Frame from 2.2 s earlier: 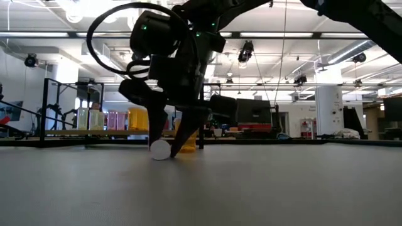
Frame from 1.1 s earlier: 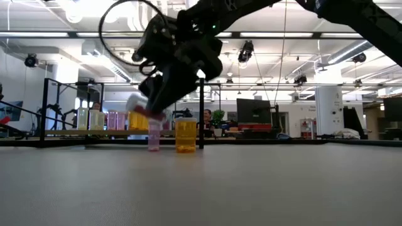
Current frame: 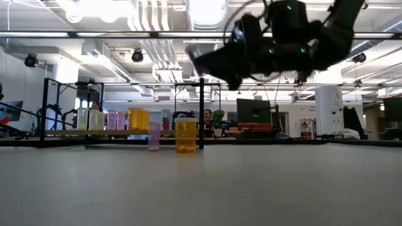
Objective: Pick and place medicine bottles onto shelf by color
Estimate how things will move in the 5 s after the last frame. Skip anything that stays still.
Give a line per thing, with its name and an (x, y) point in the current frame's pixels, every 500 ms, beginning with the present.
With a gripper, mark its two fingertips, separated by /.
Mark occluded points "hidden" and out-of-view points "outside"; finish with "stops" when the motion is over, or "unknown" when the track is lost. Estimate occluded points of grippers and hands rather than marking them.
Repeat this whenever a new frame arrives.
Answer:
blue bottle with red pills: (197, 62) (183, 24) (172, 14) (160, 5) (165, 4) (175, 2) (178, 3) (181, 3) (183, 4) stops
robot's left gripper: outside outside outside outside outside outside outside (178, 9)/outside (177, 4)/outside (180, 8)/outside (179, 3)/outside
robot's right gripper: (193, 60)/(194, 65) (180, 24)/(181, 30) outside outside/(158, 6) (160, 3)/(162, 9) outside/(171, 2) outside (179, 1)/(181, 7) stops

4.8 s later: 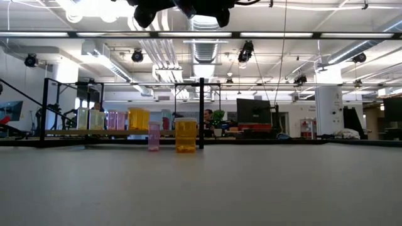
blue bottle with red pills: (184, 6) (183, 6) (179, 30) (175, 62) (172, 91) (166, 108) (165, 117) stops
robot's left gripper: (179, 4)/outside (179, 3)/outside (181, 15)/(182, 8) (177, 61)/(180, 57) (171, 85)/(175, 83) (166, 100)/(170, 100) (163, 107)/(168, 107) stops
robot's right gripper: (180, 3)/(182, 9) (184, 8)/(187, 17) (226, 4)/(226, 17) outside/(247, 2) outside/(259, 3) (279, 3)/(273, 18) (279, 19)/(274, 32) (290, 33)/(285, 46) (298, 54)/(292, 67) (298, 59)/(292, 71) (298, 61)/(292, 72)

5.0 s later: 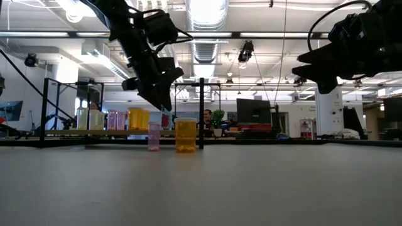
robot's left gripper: (163, 109)/(168, 109) (163, 110)/(168, 110) (164, 110)/(170, 109) (164, 110)/(169, 110) (162, 111)/(168, 110) (161, 111)/(169, 110) (164, 82)/(172, 78) (145, 86)/(161, 76) (147, 120)/(167, 115) (147, 130)/(165, 127) (150, 129)/(161, 128)

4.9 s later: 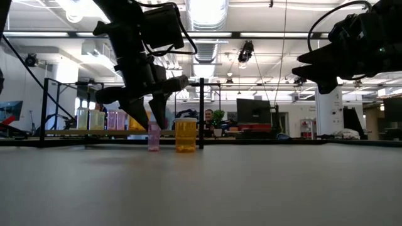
pink medicine bottle: (154, 136) (136, 121) (118, 106) (112, 107) (107, 113) (103, 118) stops
robot's left gripper: (150, 129)/(161, 128) (151, 125)/(160, 124) (125, 98)/(133, 98) (102, 104)/(110, 105) (102, 111)/(110, 111) (101, 113)/(110, 113) (100, 113)/(108, 114) (97, 113)/(110, 114) (107, 93)/(121, 92) (146, 80)/(157, 73) (172, 89)/(192, 74)

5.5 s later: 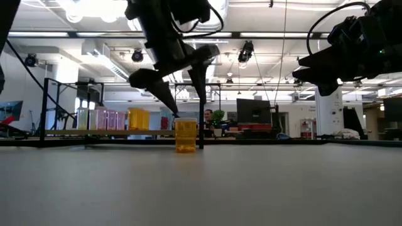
orange medicine bottle: (185, 136) (185, 136) (185, 136) (185, 135) (179, 132) (152, 118) (131, 109) (133, 117) stops
robot's left gripper: (176, 110)/(201, 102) (177, 117)/(202, 113) (176, 124)/(200, 121) (177, 127)/(196, 125) (177, 121)/(192, 120) (146, 93)/(159, 95) (125, 102)/(139, 103) (127, 110)/(140, 111) (129, 111)/(143, 111) (128, 111)/(144, 111) (133, 77)/(148, 72)

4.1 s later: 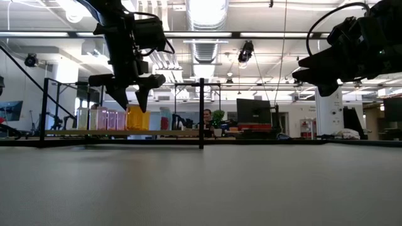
robot's left gripper: (129, 111)/(143, 111) (128, 109)/(145, 109) (138, 62)/(151, 55) (139, 37)/(143, 25) (129, 45)/(128, 31) (117, 44)/(113, 29) (112, 46)/(107, 31) (114, 50)/(109, 36) stops

